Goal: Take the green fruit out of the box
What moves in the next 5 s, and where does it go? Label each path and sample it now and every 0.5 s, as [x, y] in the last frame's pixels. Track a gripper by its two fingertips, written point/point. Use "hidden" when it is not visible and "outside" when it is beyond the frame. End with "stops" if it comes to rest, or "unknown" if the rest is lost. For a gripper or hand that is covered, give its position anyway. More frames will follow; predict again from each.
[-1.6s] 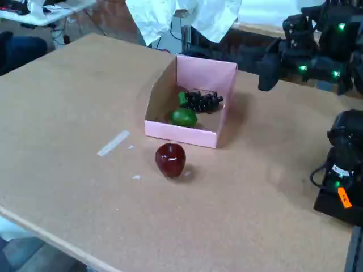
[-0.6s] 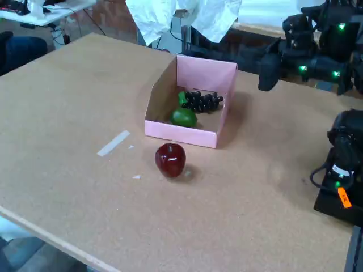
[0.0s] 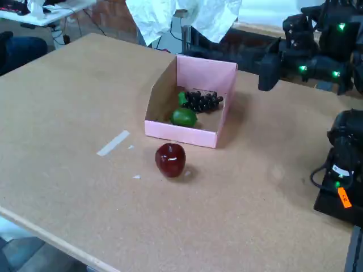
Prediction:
gripper: [240, 52]/[240, 52] [240, 52]/[240, 52] [240, 51]/[240, 51] [241, 50]/[241, 50] [236, 29]/[245, 26] [212, 41]/[225, 34] [193, 42]/[216, 33] [184, 71]/[206, 60] [184, 95]/[201, 81] [179, 91]/[195, 74] [182, 98]/[193, 79]

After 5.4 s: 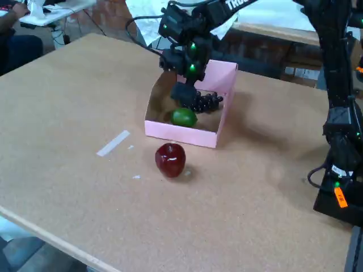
green lime: [184, 118] [183, 118] [183, 118] [180, 119] [174, 112] [168, 84] [162, 45] [148, 33] [125, 59] [117, 97] [128, 129]
gripper: [183, 104]/[190, 85] [184, 123]/[189, 103] [180, 127]/[187, 106] [179, 135]/[187, 117] [175, 125]/[183, 109] [168, 102]/[178, 86] [164, 58]/[177, 42] [144, 51]/[156, 32] [123, 79]/[133, 60] [111, 118]/[119, 98] [131, 148]/[141, 128]

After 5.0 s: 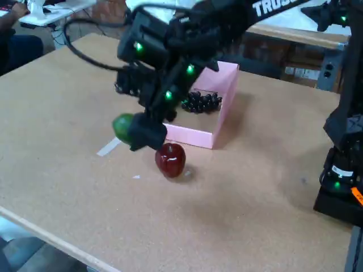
green lime: [128, 129] [154, 163] [178, 177] [190, 184] [198, 190] [197, 193] [197, 191] [196, 187] [192, 183] [193, 182] [196, 181]
gripper: [131, 148]/[141, 128] [156, 182]/[165, 161] [179, 196]/[188, 176] [193, 204]/[201, 184] [201, 207]/[209, 187] [198, 206]/[208, 186] [198, 206]/[213, 184] [195, 204]/[209, 181] [184, 182]/[197, 154] [155, 137]/[171, 108] [170, 100]/[174, 92]

